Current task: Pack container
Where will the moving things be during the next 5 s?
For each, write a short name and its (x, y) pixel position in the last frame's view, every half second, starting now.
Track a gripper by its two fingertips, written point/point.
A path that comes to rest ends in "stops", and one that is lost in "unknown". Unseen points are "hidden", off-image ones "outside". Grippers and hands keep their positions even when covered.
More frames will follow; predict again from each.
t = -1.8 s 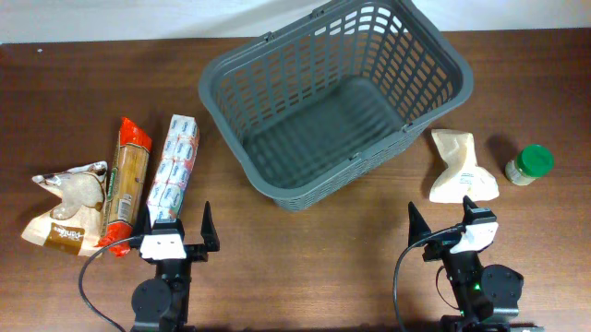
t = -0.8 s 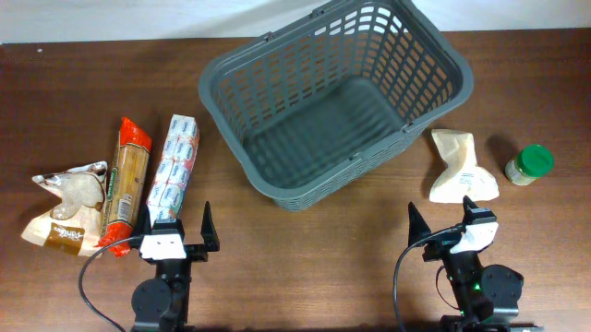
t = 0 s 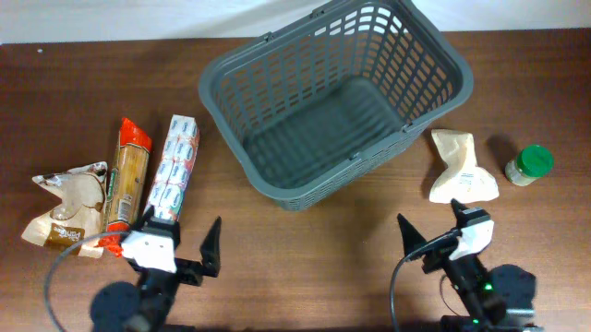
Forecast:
grey plastic basket: (336, 101) (336, 101) (336, 101) (336, 101) (336, 101) (336, 101) (338, 94) (339, 88) (340, 85) (319, 83) (309, 83)
robot's left gripper: (161, 209)/(216, 219) (136, 120)/(200, 127) (187, 124)/(199, 126) (264, 205)/(264, 205) (322, 229)/(322, 229) (321, 212)/(321, 212) (283, 183)/(283, 183) (240, 168)/(240, 168) (132, 156)/(143, 157) (133, 162)/(144, 163) (102, 171)/(128, 170)
robot's right gripper: (404, 217)/(448, 202) (461, 160)/(522, 147) (468, 120)/(492, 117) (469, 85)/(469, 85) (434, 89)/(434, 89) (424, 99)/(424, 99) (423, 113)/(423, 113) (419, 93)/(419, 93) (485, 73)/(485, 73) (441, 79)/(441, 79) (490, 92)/(490, 92)

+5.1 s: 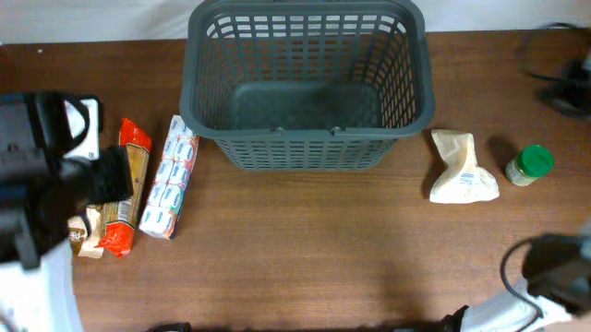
multipack of pocket tissues: (171, 176) (171, 176) (168, 171) (152, 142) hidden (319, 23) (315, 72) (312, 105) stops
robot's left gripper: (90, 170)/(127, 166) (130, 155)/(169, 159) (161, 176)/(188, 181) (175, 176)/(177, 177) (83, 55)/(87, 56) outside (303, 63)/(302, 80) (172, 35)/(224, 68) (80, 149)/(125, 147) (112, 179)/(148, 184) (132, 189)/(134, 189)
robot's right gripper: (540, 97)/(541, 98) outside stops

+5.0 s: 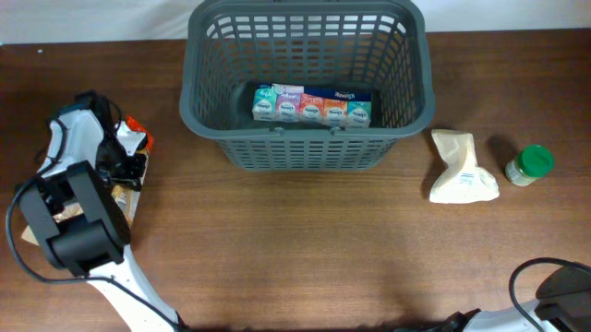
orange spaghetti packet: (125, 185) (76, 74) (309, 41) (312, 100) (314, 135) stops
beige pouch with brown label: (68, 210) (68, 210) (68, 210) (68, 210) (68, 210) (68, 210) (70, 210) (72, 199) (58, 150) (107, 46) (325, 60)
robot's left gripper: (132, 189)/(134, 189) (85, 60)/(89, 61) (303, 38)/(303, 42) (313, 132)/(312, 138) (211, 12)/(255, 52) (11, 95)/(79, 93) (46, 202)/(91, 187) (78, 218)/(108, 209) (85, 184)/(85, 184) outside (343, 84)/(343, 84)

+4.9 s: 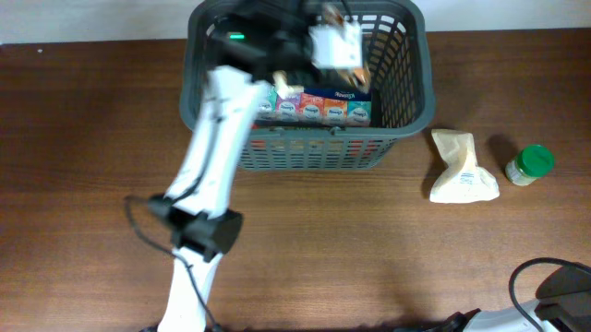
beige pouch with brown label: (323, 55) (331, 78) (338, 101) (340, 106) stops
small jar with green lid: (529, 165) (529, 165) (529, 165) (529, 165) (529, 165) (529, 165) (529, 165) (527, 166) (442, 115) (338, 52) hidden
robot's left gripper: (331, 55)/(331, 55) (338, 52)/(353, 97) (70, 35)/(134, 40) (66, 148)/(111, 133) (78, 165)/(121, 149) stops
robot's right gripper: outside outside outside outside outside (523, 131)/(553, 162) (512, 145)/(542, 173) (506, 161)/(525, 179) (515, 112)/(537, 131) (321, 58)/(350, 51) (239, 140)/(262, 128)

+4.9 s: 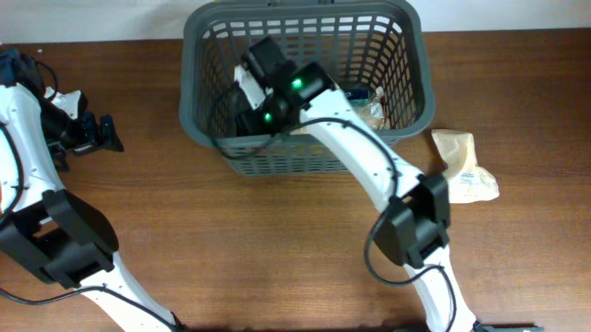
plain cream pouch: (463, 169) (463, 169) (463, 169) (457, 168) (459, 154) (441, 96) (374, 54) (336, 82) (347, 82) (358, 83) (353, 86)
robot's right gripper: (239, 136)/(262, 123) (255, 130)/(290, 109) (525, 13)/(578, 26) (445, 137)/(480, 150) (449, 165)/(450, 166) (519, 19)/(520, 19) (328, 44)/(329, 43) (315, 84)/(330, 80) (319, 34)/(364, 17) (503, 17)/(572, 23) (517, 38)/(581, 50)

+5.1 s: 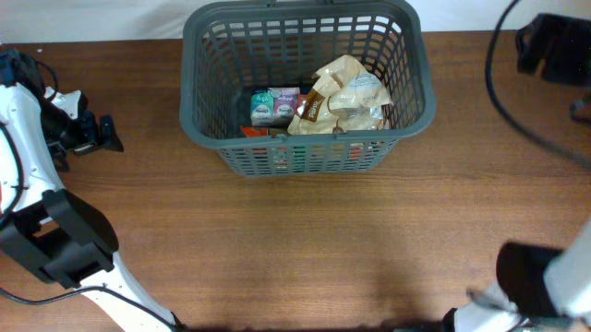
robot's right gripper: (522, 41)/(589, 53) (515, 205)/outside (442, 185)/(494, 185) (415, 156)/(458, 151) (430, 136)/(480, 124) (436, 156)/(491, 138) (430, 199)/(489, 182) (421, 197)/(476, 182) (413, 203)/(462, 190) stops

